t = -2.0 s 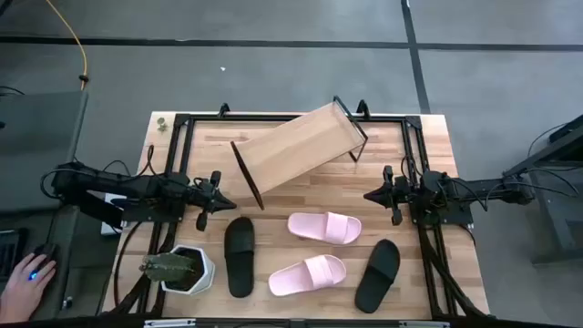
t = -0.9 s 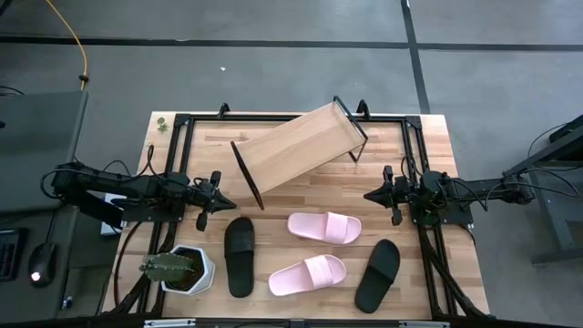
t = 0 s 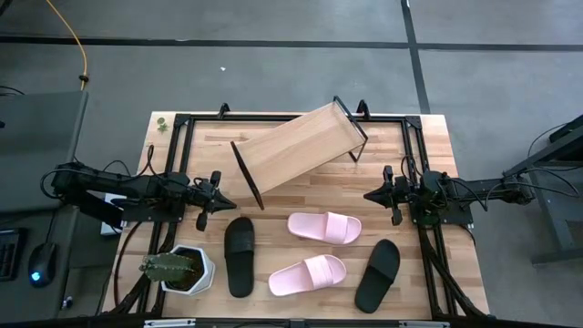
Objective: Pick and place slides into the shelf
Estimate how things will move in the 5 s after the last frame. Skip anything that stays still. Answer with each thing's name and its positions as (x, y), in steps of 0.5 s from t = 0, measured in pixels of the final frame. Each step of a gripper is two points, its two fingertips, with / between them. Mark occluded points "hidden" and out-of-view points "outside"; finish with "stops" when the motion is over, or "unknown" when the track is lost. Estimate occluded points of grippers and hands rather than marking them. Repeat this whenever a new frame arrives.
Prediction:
robot's left gripper: (236, 208)/(236, 208) (236, 208)/(236, 208) (236, 208)/(236, 208) (236, 207)/(236, 207) (237, 206)/(237, 206) (237, 206)/(237, 206) (238, 200)/(238, 200) (239, 188)/(239, 188) (238, 184)/(238, 184) (235, 179)/(235, 179) (223, 164)/(223, 164)
robot's right gripper: (363, 197)/(363, 197) (363, 197)/(363, 197) (363, 197)/(363, 197) (363, 197)/(363, 197) (363, 197)/(363, 197) (363, 197)/(363, 197) (363, 197)/(363, 197) (363, 192)/(363, 192) (363, 188)/(363, 188) (366, 185)/(366, 185) (384, 174)/(384, 174)

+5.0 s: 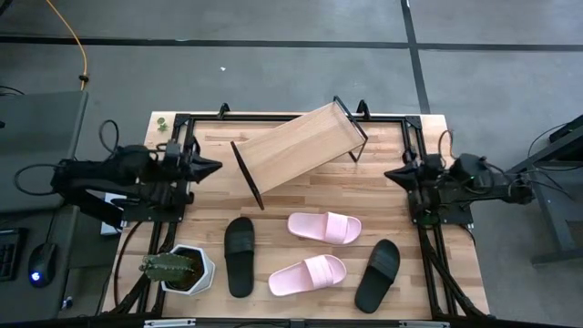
robot's left gripper: (223, 164)/(223, 164) (227, 147)/(227, 147) (226, 115)/(226, 115) (216, 109)/(216, 109) (229, 118)/(229, 119) (245, 127)/(245, 127) (246, 127)/(246, 127) (246, 127)/(246, 127) (247, 131)/(247, 131) (250, 142)/(250, 142) (266, 163)/(266, 163)
robot's right gripper: (384, 174)/(384, 174) (392, 162)/(392, 162) (404, 129)/(404, 129) (397, 121)/(397, 121) (388, 123)/(388, 123) (368, 144)/(368, 144) (358, 171)/(358, 171) (358, 197)/(358, 197) (357, 220)/(357, 220) (361, 217)/(361, 217) (368, 213)/(368, 213)

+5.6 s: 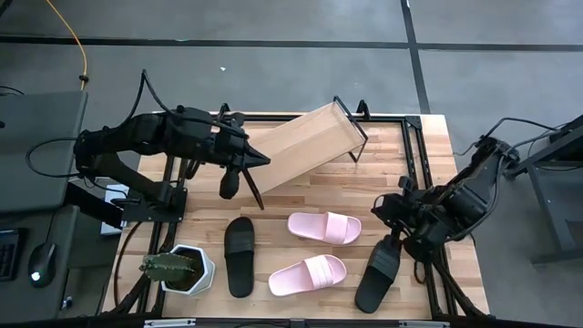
robot's left gripper: (271, 161)/(271, 161) (279, 196)/(279, 196) stops
robot's right gripper: (372, 210)/(372, 210) (362, 220)/(362, 219) (351, 228)/(354, 217) (349, 231)/(353, 220) (351, 227)/(354, 219) (348, 230)/(352, 221) (344, 233)/(348, 224) (339, 237)/(343, 228) (336, 234)/(339, 226) (336, 228)/(337, 226) (336, 226)/(336, 226)

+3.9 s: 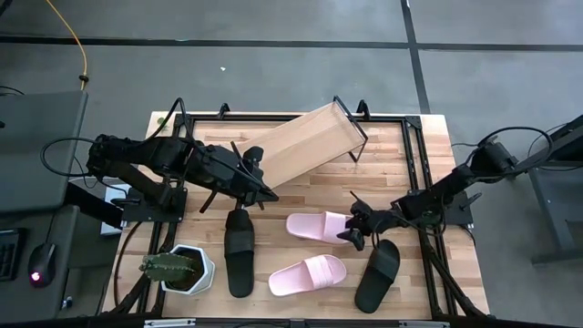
pink slide sandal: (322, 227) (321, 226) (320, 226) (320, 223) (322, 213) (333, 205) (340, 199) (340, 203) (342, 190) (344, 165) (341, 174)
robot's left gripper: (278, 200)/(278, 200) (278, 200)/(278, 200) (278, 200)/(278, 200) (278, 200)/(278, 200) (278, 200)/(278, 200) (277, 200)/(277, 200) (277, 200)/(277, 200) (277, 188)/(277, 188) (284, 176)/(284, 176) (288, 167)/(282, 176) (291, 174)/(285, 181)
robot's right gripper: (336, 235)/(340, 227) (336, 228)/(337, 225) (336, 226)/(336, 226) (335, 226)/(335, 226) (337, 216)/(337, 216) (350, 208)/(350, 208) (360, 203)/(360, 203) (362, 204)/(362, 204) (364, 188)/(364, 188) (368, 165)/(368, 165) (364, 173)/(364, 173)

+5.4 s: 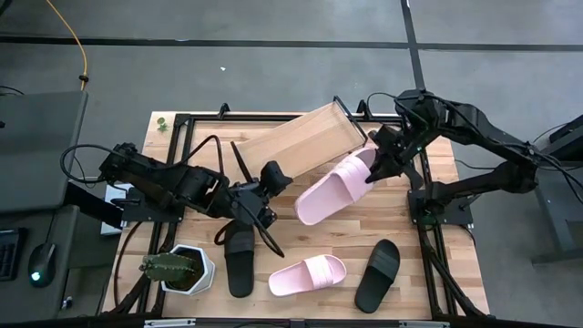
pink slide sandal: (338, 187) (334, 205) (328, 210) (330, 213) (331, 215) (331, 213) (327, 204) (320, 185) (309, 158) (302, 149) (298, 149)
robot's left gripper: (293, 181)/(286, 187) (301, 213)/(295, 219) (303, 226)/(296, 231) (312, 234)/(305, 238) (310, 239)/(307, 241) (310, 237)/(308, 239) (310, 234)/(308, 236) (309, 210)/(307, 213) (306, 177)/(306, 180) (309, 168)/(309, 170) (307, 166)/(307, 169)
robot's right gripper: (366, 182)/(366, 182) (362, 195)/(362, 195) (355, 198)/(355, 198) (355, 198)/(355, 198) (353, 196)/(353, 196) (351, 195)/(351, 194) (351, 180)/(346, 174) (360, 157)/(357, 149) (357, 147)/(356, 140) (358, 150)/(357, 142) (360, 152)/(358, 144)

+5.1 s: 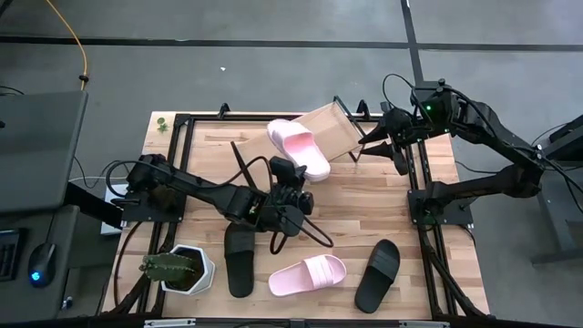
robot's left gripper: (307, 166)/(307, 169) (302, 164)/(303, 167) (305, 162)/(306, 165) (307, 166)/(307, 168) (306, 162)/(307, 165) (299, 165)/(300, 170) (295, 169)/(298, 178) (294, 167)/(299, 181) (287, 169)/(294, 185) (287, 178)/(293, 196) (292, 192)/(297, 212)
robot's right gripper: (360, 152)/(358, 144) (362, 155)/(360, 147) (364, 160)/(362, 152) (365, 162)/(363, 154) (367, 164)/(364, 156) (367, 164)/(365, 157) (368, 165)/(365, 157) (365, 170)/(363, 163) (364, 173)/(361, 166) (364, 173)/(361, 166) (355, 176)/(352, 169)

